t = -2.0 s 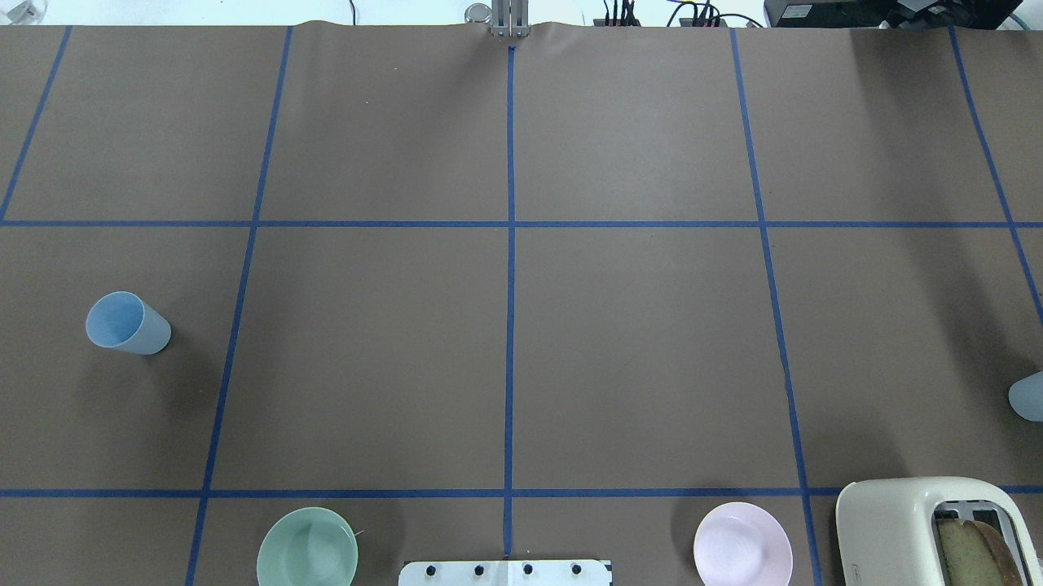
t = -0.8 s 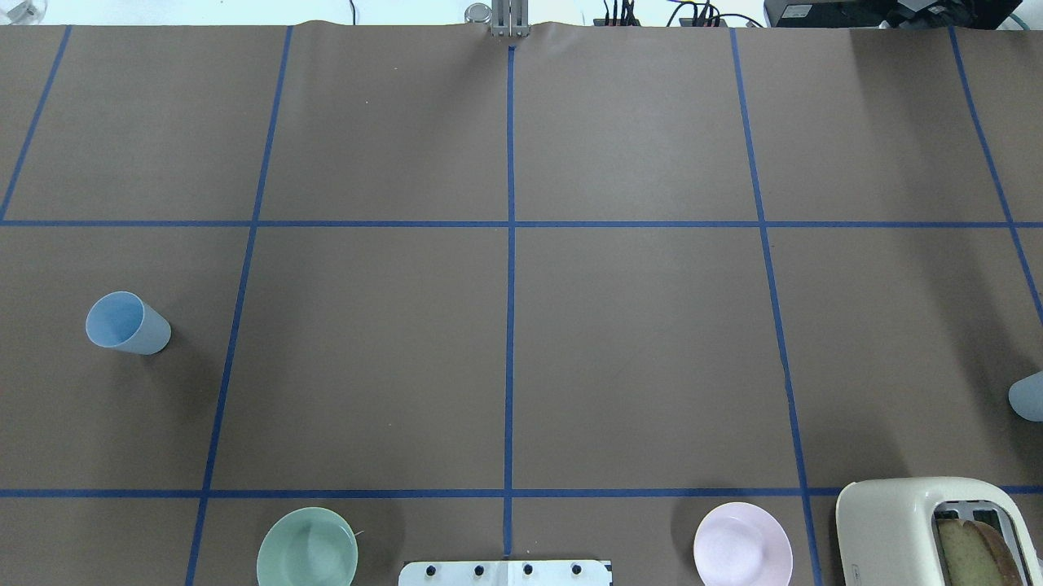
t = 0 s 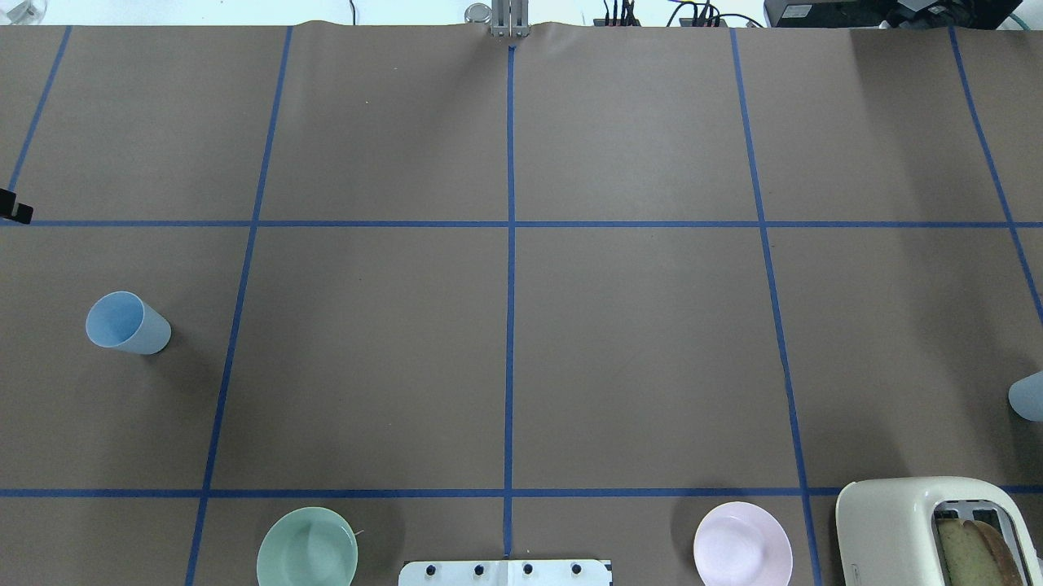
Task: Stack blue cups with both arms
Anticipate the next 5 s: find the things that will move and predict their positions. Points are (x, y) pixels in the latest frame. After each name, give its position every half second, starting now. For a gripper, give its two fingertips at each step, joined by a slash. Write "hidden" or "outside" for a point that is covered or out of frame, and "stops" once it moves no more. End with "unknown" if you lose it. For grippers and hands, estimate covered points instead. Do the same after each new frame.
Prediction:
light blue cup: (129, 324) (129, 324) (129, 324) (129, 324) (129, 324) (137, 325) (167, 313) (233, 270) (281, 240) (307, 225) (322, 217)
robot's left gripper: outside/(28, 216) (6, 275)/(65, 284) (47, 311)/(105, 321) (69, 319)/(122, 329) (87, 317)/(125, 325) (110, 323)/(112, 323) (145, 312)/(146, 312) (216, 265)/(217, 265) (260, 238)/(262, 238) (288, 222)/(290, 222) (298, 218)/(299, 218)

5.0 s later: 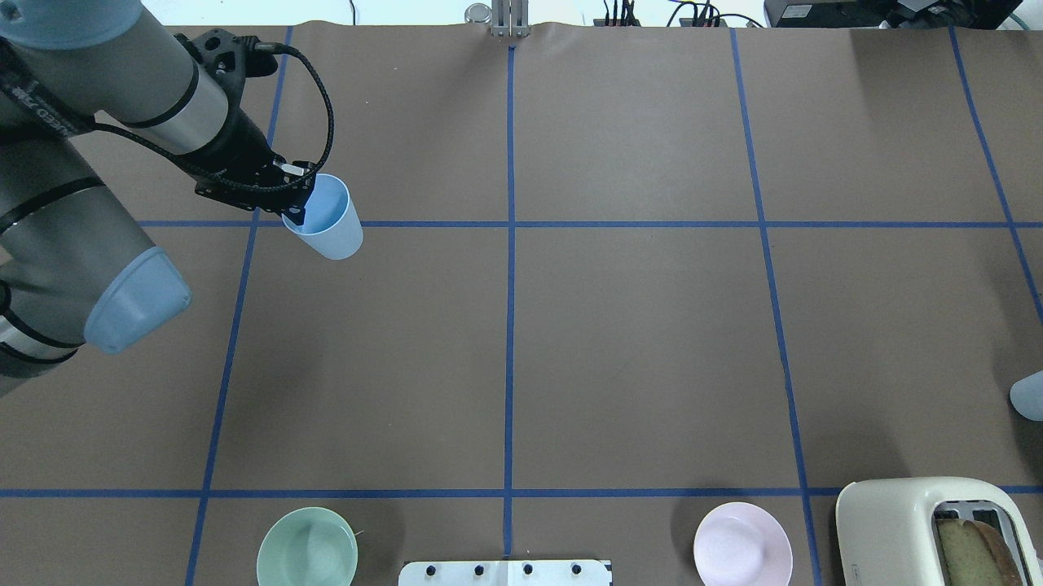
light blue cup: (323, 216) (353, 208) (407, 217) (469, 247) (492, 273) (500, 286) (506, 295) stops
light blue cup: (1033, 396) (1032, 382) (1023, 343) (989, 226) (964, 158) (953, 138) (946, 137) (943, 134) (900, 99) (752, 115) (623, 150)
robot's left gripper: (298, 218)/(300, 218) (334, 208)/(336, 208) (394, 219)/(396, 219) (445, 245)/(447, 244) (470, 273)/(472, 273) (478, 287)/(479, 287) (482, 291)/(485, 291) (464, 289)/(502, 291) (427, 249)/(488, 251) (281, 143)/(340, 146) (127, 87)/(183, 95)
robot's right gripper: outside outside outside (1018, 217)/(1021, 217) (990, 141)/(993, 141) (980, 128)/(983, 128) (976, 130)/(978, 130) (973, 126)/(975, 126) (932, 90)/(935, 91) (781, 108)/(784, 108) (644, 155)/(647, 155)

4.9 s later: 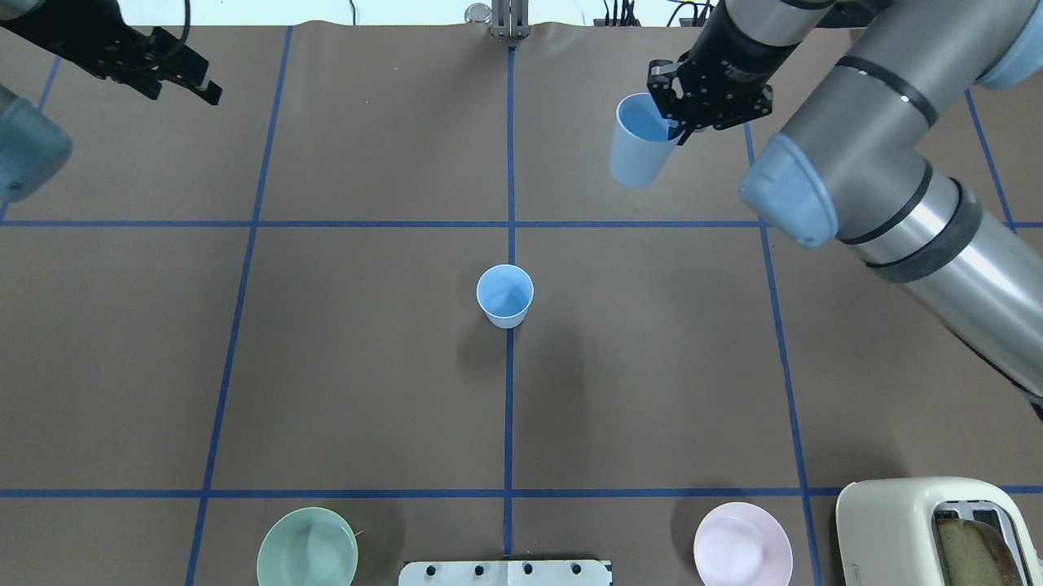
light blue cup: (644, 140) (556, 183) (505, 213) (491, 231) (493, 245) (495, 257) (495, 266) (499, 264) (502, 263) (500, 270) (500, 280)
robot's left gripper: (163, 93)/(219, 99) (29, 79)/(83, 91) outside/(31, 93) stops
robot's right gripper: (671, 140)/(674, 140) (578, 190)/(580, 190) (529, 213)/(532, 213) (513, 234)/(516, 234) (522, 244)/(525, 244) (523, 251)/(526, 252) (524, 260)/(527, 261) (523, 258)/(526, 258) (530, 258)/(533, 258) (528, 265)/(530, 265) (521, 268)/(531, 269)

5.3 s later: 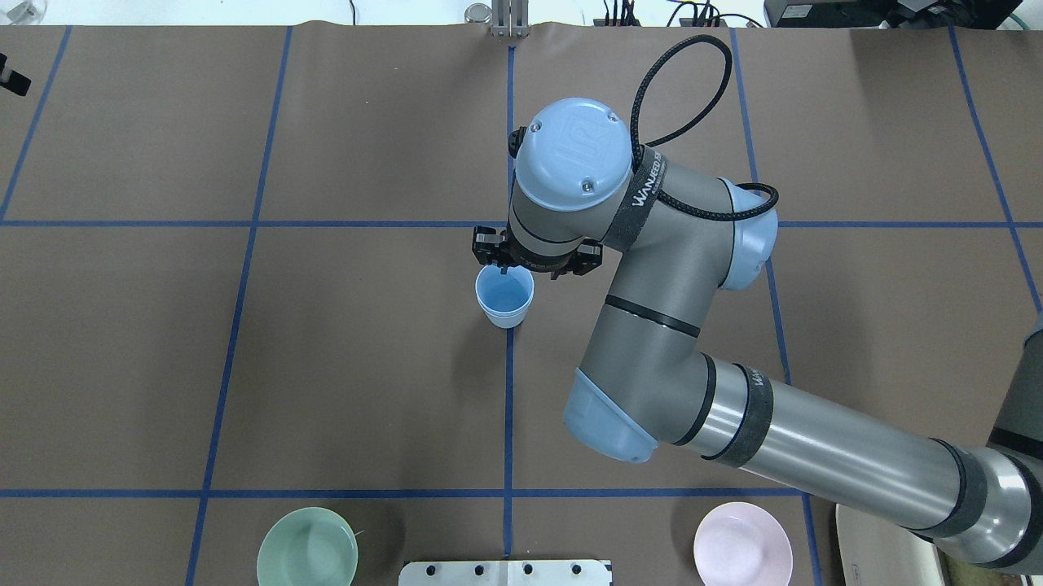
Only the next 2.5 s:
robot's left gripper: outside/(25, 90) outside/(25, 92) outside/(9, 100) outside outside outside
robot's right gripper: (508, 266)/(550, 271) (551, 219)/(620, 221) (752, 124)/(819, 120) (982, 111)/outside outside outside

